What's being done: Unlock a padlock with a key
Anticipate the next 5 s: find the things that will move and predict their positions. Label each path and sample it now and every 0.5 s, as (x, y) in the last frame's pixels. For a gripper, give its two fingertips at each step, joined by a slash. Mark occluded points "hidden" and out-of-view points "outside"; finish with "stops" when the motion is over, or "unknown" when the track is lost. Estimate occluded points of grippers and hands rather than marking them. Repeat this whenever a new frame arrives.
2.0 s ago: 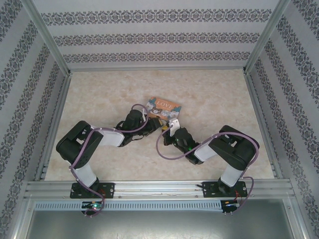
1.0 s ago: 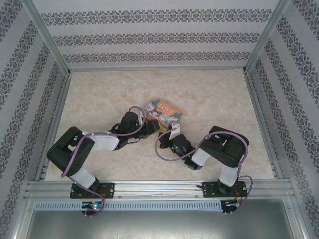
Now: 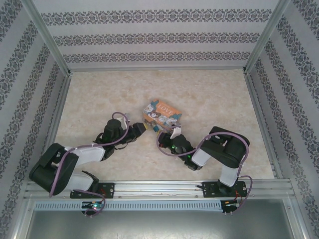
orange LOVE tin box: (162, 115) (162, 115) (161, 115) (160, 115) (161, 116) (160, 118) (157, 121) (152, 124) (149, 125) stops
small blue padlock: (156, 127) (155, 127) (155, 127) (156, 128) (156, 128) (154, 124) (152, 121) hidden hidden hidden hidden
small silver key: (158, 132) hidden hidden hidden hidden (155, 130) (151, 128) (148, 130) stops
robot's left gripper: (145, 130)/(148, 127) (149, 129)/(151, 126) (154, 131)/(155, 127) (156, 128)/(157, 126) (157, 126)/(157, 126) (155, 124)/(156, 124) (153, 124)/(153, 123) (150, 124)/(151, 124) (146, 126)/(147, 125) stops
robot's right gripper: (158, 132)/(158, 132) (157, 131)/(157, 131) (157, 132)/(157, 132) (157, 132)/(157, 132) (157, 132)/(158, 132) (165, 131)/(167, 131) (167, 130)/(171, 127) (163, 137)/(168, 130) (152, 138)/(156, 131) (147, 137)/(149, 132) (148, 135)/(150, 130)

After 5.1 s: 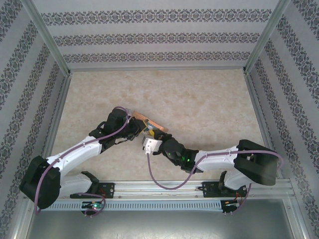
orange LOVE tin box: (149, 125) (149, 125) (149, 125) (150, 124) (151, 123) (152, 124) (153, 124) (153, 124) stops
small silver key: (146, 130) (146, 130) (147, 130) hidden hidden hidden hidden hidden hidden hidden (155, 130)
robot's left gripper: (147, 126)/(147, 125) (147, 126)/(148, 125) (147, 125)/(148, 125) (148, 125)/(148, 124) (149, 125)/(150, 124) (152, 124)/(153, 123) (153, 124)/(153, 123) stops
robot's right gripper: (148, 134)/(150, 130) (148, 133)/(149, 131) (149, 132)/(149, 131) (149, 131)/(149, 131) (151, 131)/(151, 131) (153, 130)/(153, 130) (154, 130)/(155, 130) (154, 133)/(156, 131) (155, 133)/(156, 131) stops

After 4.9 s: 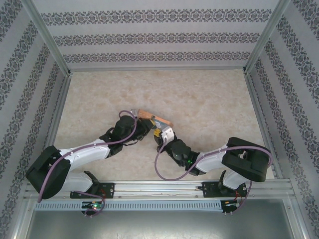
orange LOVE tin box: (155, 123) (158, 120) (160, 119) (162, 119) (166, 119) (169, 118) stops
small blue padlock: (153, 123) (153, 124) (156, 130) (159, 133) (164, 134) (167, 134) stops
small silver key: (155, 129) (156, 130) hidden hidden (164, 140) stops
robot's left gripper: (155, 124)/(155, 124) (155, 125)/(156, 124) (156, 132)/(159, 129) (149, 133)/(153, 128) (136, 126)/(143, 122) (133, 127)/(141, 123) (132, 126)/(140, 123) (131, 124)/(141, 120) (137, 120)/(147, 117) (148, 113)/(157, 110) (153, 116)/(159, 114)
robot's right gripper: (155, 131)/(155, 131) (155, 131)/(155, 131) (155, 134)/(155, 134) (159, 136)/(159, 136) (164, 140)/(164, 140) (166, 140)/(166, 140) (169, 139)/(172, 140) (172, 137)/(177, 138) (172, 132)/(183, 134) (175, 129)/(187, 132) (168, 133)/(180, 134)

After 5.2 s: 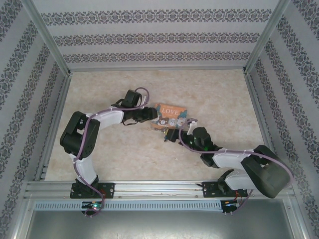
robot's left gripper: (153, 117)/(159, 116) (149, 124)/(154, 122) (144, 123)/(151, 120) (146, 116)/(149, 115) (155, 117)/(157, 116) (156, 120)/(159, 120) stops
robot's right gripper: (168, 130)/(179, 131) (170, 124)/(181, 124) (173, 122)/(184, 122) (173, 128)/(182, 128) (167, 134)/(176, 134) (164, 132)/(173, 132) (162, 130)/(170, 129) (160, 130)/(167, 131) (160, 131)/(166, 131) (162, 132)/(166, 133) (165, 134)/(166, 134)

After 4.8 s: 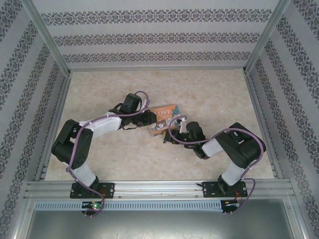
orange LOVE tin box: (164, 120) (164, 120) (164, 120) (164, 119) (164, 119) (163, 118) (162, 115) (161, 112) stops
small blue padlock: (165, 136) (166, 137) (168, 135) (170, 134) (172, 134) (176, 133) (181, 132) (185, 133) (187, 143) (187, 151) (186, 155)
small silver key: (164, 142) (165, 142) (166, 141) (167, 139) hidden hidden hidden (183, 139) (186, 150) (187, 158) (186, 161)
robot's left gripper: (156, 121)/(159, 120) (156, 121)/(159, 120) (157, 124)/(159, 123) (157, 125)/(159, 125) (158, 125)/(160, 124) (158, 123)/(160, 123) (154, 113)/(157, 112) (148, 106)/(154, 105) (129, 114)/(138, 113) (114, 121)/(128, 122) (111, 123)/(125, 123)
robot's right gripper: (164, 133)/(166, 133) (166, 134)/(166, 134) (170, 133)/(170, 133) (171, 129)/(172, 129) (173, 128)/(173, 128) (180, 127)/(180, 127) (185, 121)/(185, 121) (186, 129)/(186, 129) (188, 140)/(188, 140) (187, 149)/(187, 149) (186, 153)/(186, 153)

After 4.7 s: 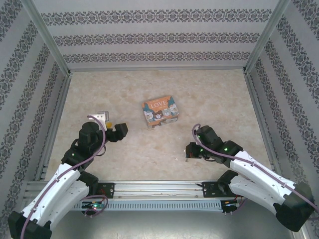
small blue padlock: (187, 154) (185, 156) (184, 158) (182, 160) (180, 160) stops
small silver key: (187, 160) (185, 162) (184, 164) (183, 165) (181, 166) stops
robot's left gripper: (112, 123)/(126, 123) (111, 123)/(125, 123) (108, 123)/(124, 123) (108, 124)/(124, 123) (108, 124)/(124, 123) (108, 124)/(124, 123) (108, 124)/(124, 123) (108, 124)/(124, 123) (107, 123)/(124, 122) (100, 118)/(118, 116) (92, 117)/(111, 115)
robot's right gripper: (187, 150)/(187, 150) (186, 154)/(186, 154) (184, 154)/(184, 154) (182, 156)/(182, 156) (179, 157)/(179, 157) (176, 157)/(177, 157) (176, 157)/(176, 157) (175, 155)/(179, 155) (178, 147)/(183, 146) (188, 133)/(195, 133) (203, 120)/(213, 120)

